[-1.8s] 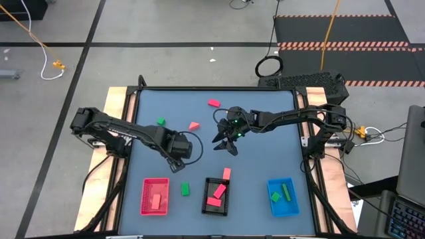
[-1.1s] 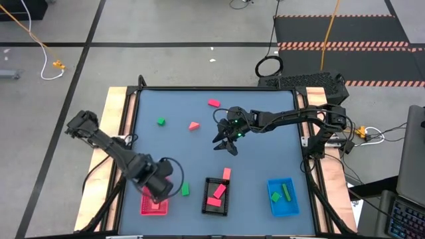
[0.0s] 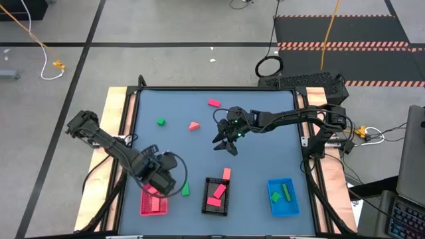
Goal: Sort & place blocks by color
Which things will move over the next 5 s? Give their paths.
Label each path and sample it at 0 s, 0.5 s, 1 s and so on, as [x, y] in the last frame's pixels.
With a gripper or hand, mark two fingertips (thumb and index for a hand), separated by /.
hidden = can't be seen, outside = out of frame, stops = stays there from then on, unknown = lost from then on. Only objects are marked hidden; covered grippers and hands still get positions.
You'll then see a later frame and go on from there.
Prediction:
salmon triangular block: [194, 125] [194, 125] [194, 125] [194, 125] [194, 125] [189, 135] [184, 145] [179, 155] hidden hidden hidden
robot's left gripper: [166, 164]/[169, 171] [176, 139]/[180, 145] [187, 123]/[192, 130] [188, 119]/[196, 127] [192, 123]/[198, 130] [194, 127]/[195, 128] [197, 131]/[197, 132] [172, 157]/[173, 159] [150, 192]/[151, 193] [145, 199]/[146, 200] [149, 201]/[150, 204]
robot's right gripper: [213, 149]/[212, 143] [221, 143]/[220, 136] [243, 134]/[241, 125] [250, 128]/[249, 118] stops

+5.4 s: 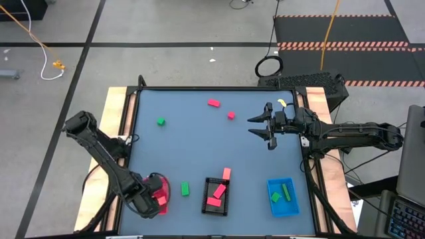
green cube: [161, 121] [161, 121] [161, 121] [161, 121] [161, 121] [161, 121] [161, 121] hidden [220, 124] [225, 125] [233, 131]
robot's left gripper: [149, 195]/[154, 203] [157, 163]/[164, 171] [157, 128]/[165, 134] [154, 118]/[162, 122] [155, 117]/[163, 121] [157, 119]/[165, 123] [159, 122]/[163, 124] [167, 121]/[170, 124] [206, 124]/[209, 128] [227, 124]/[228, 128] [235, 131]/[237, 135]
robot's right gripper: [249, 129]/[248, 120] [249, 129]/[248, 120] [249, 129]/[248, 120] [249, 129]/[248, 120] [248, 129]/[248, 120] [248, 129]/[248, 120] [249, 129]/[248, 120] [248, 129]/[248, 120] [249, 126]/[250, 117] [240, 140]/[241, 130] [234, 140]/[237, 125]

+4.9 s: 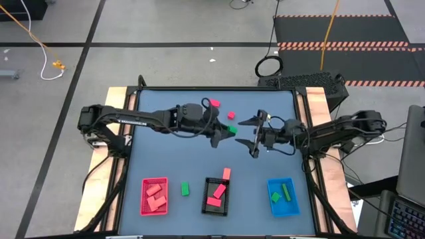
green cube: [232, 130] [237, 133] [238, 134] [241, 132] [253, 140] [275, 175] [281, 191] [277, 202] stops
robot's left gripper: [233, 130]/[235, 134] [238, 133]/[239, 136] [238, 133]/[239, 136] [214, 118]/[217, 129] [217, 126]/[219, 135] [217, 144]/[217, 153] [220, 152]/[220, 161] [216, 162]/[215, 170] [211, 156]/[212, 164] [213, 132]/[215, 139] [215, 107]/[217, 114]
robot's right gripper: [235, 139]/[238, 124] [229, 141]/[232, 127] [230, 135]/[231, 129] [233, 132]/[235, 126] [245, 146]/[245, 140] [277, 186]/[276, 181] [285, 196]/[285, 189] [282, 202]/[278, 190] [256, 176]/[254, 161] [238, 142]/[241, 129] [229, 126]/[233, 114]

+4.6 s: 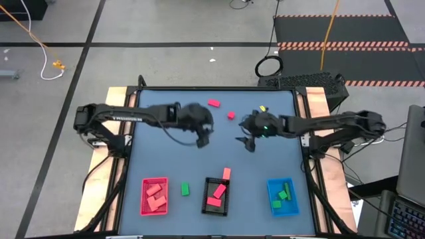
red cube: [231, 115] [231, 115] [231, 115] [231, 116] [232, 119] [235, 144] [227, 167] [226, 179] [224, 191] [223, 198] [222, 206]
robot's left gripper: [212, 124]/[214, 131] [214, 107]/[216, 114] [210, 97]/[211, 103] [212, 99]/[212, 105] [215, 109]/[215, 115] [219, 137]/[218, 144] [219, 151]/[218, 158] [213, 167]/[214, 175] [212, 166]/[213, 174] [213, 149]/[216, 156] [205, 113]/[209, 121]
robot's right gripper: [235, 138]/[238, 126] [229, 125]/[233, 114] [227, 121]/[231, 111] [227, 120]/[229, 116] [229, 123]/[230, 118] [234, 147]/[234, 142] [226, 170]/[225, 164] [226, 191]/[224, 186] [224, 195]/[222, 189] [221, 195]/[217, 180] [219, 185]/[216, 171]

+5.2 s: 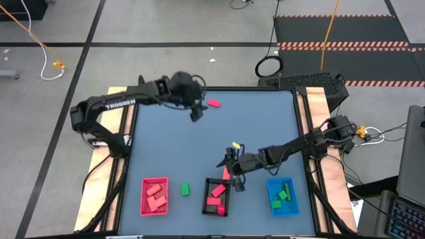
human hand: outside outside [182, 236]/[187, 219] [189, 234]/[192, 211] [194, 237]/[197, 213] [195, 238]/[199, 218] [194, 237]/[197, 217] [194, 236]/[199, 216] [194, 236]/[199, 216] [194, 236]/[198, 218] [193, 237]/[196, 222]
robot's left gripper: [204, 99]/[208, 107] [204, 91]/[208, 101] [207, 94]/[210, 103] [207, 92]/[208, 103] [208, 91]/[207, 103] [212, 96]/[210, 108] [209, 99]/[208, 110] [211, 99]/[210, 110] [210, 101]/[209, 112] [211, 102]/[210, 112] [211, 106]/[210, 110]
robot's right gripper: [219, 181]/[216, 167] [216, 167]/[215, 154] [228, 161]/[227, 148] [237, 159]/[236, 146] stops

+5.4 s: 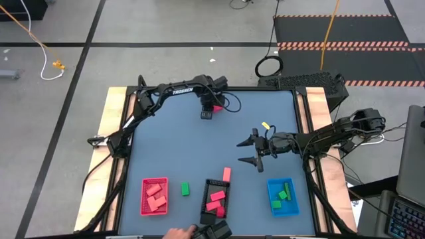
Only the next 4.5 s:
red rectangular block: [217, 108] [218, 107] [216, 106] [215, 103] [213, 101] [218, 120] [221, 160] [220, 187] hidden hidden
robot's left gripper: [208, 108]/[208, 111] [210, 105]/[210, 111] [214, 101]/[220, 110] [216, 104]/[219, 110] [214, 98]/[216, 103] [218, 115]/[219, 120] [220, 155]/[221, 161] [217, 187]/[217, 194] [220, 178]/[221, 192] [232, 164]/[233, 180]
robot's right gripper: [237, 159]/[236, 147] [238, 160]/[237, 147] [238, 160]/[237, 147] [238, 160]/[237, 147] [238, 160]/[237, 147] [239, 163]/[237, 150] [241, 170]/[238, 157] stops

